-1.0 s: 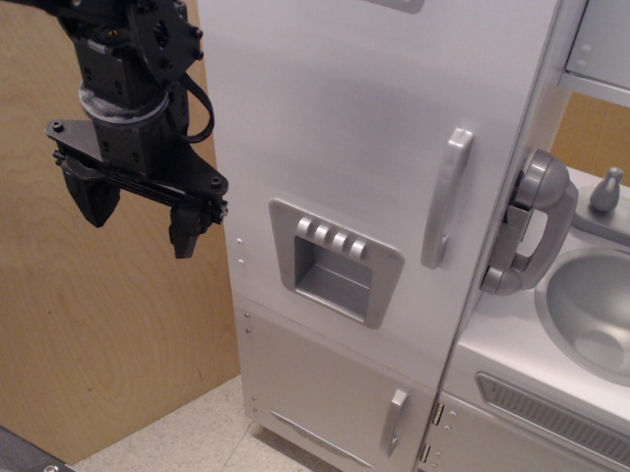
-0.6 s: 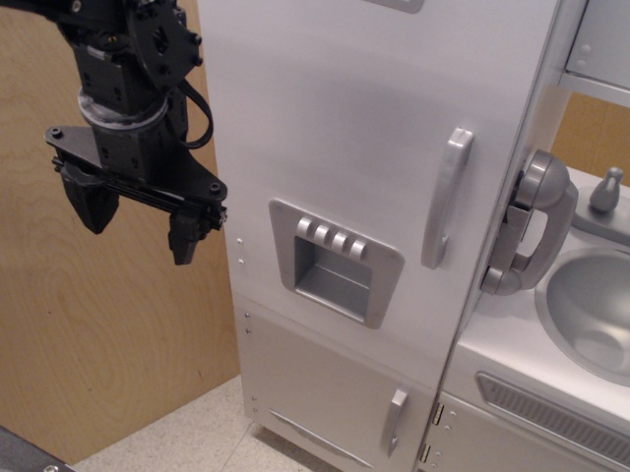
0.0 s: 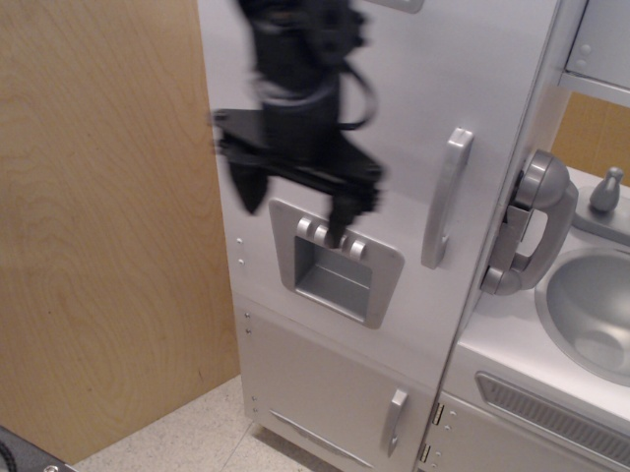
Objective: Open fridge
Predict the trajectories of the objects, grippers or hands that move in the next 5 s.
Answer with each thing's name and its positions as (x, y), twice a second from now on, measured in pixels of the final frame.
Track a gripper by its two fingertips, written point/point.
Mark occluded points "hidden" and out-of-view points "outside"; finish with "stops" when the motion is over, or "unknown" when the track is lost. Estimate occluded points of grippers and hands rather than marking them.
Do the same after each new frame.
white fridge door with dispenser: (360, 162) (360, 162) (360, 162) (360, 162) (359, 163) (347, 175) (329, 187) stops
black two-finger gripper: (252, 213)/(334, 246) (351, 213)/(432, 245) (374, 201)/(451, 230) (398, 198)/(451, 219) (419, 213)/(445, 223) (365, 241)/(391, 254) (292, 239)/(331, 263) (274, 292)/(350, 337) (405, 330)/(495, 391) (483, 295)/(573, 355) (465, 239)/(549, 290)

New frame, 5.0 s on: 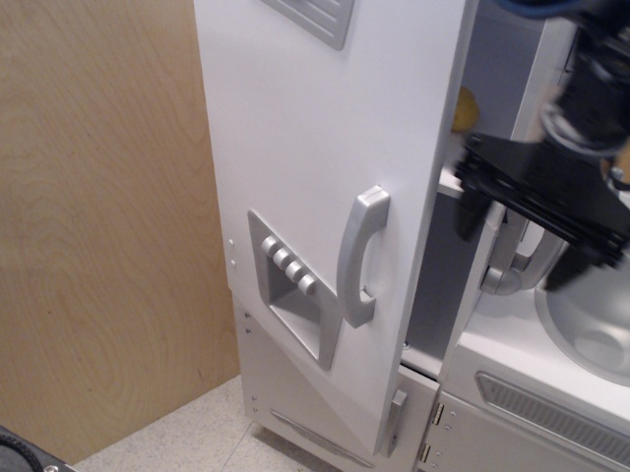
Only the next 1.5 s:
white fridge door with dispenser: (328, 188) (280, 199) (181, 211) (113, 221)
black two-finger gripper: (465, 239)/(549, 290) (348, 231)/(423, 280) (210, 241)/(283, 292) (128, 245)/(195, 297)

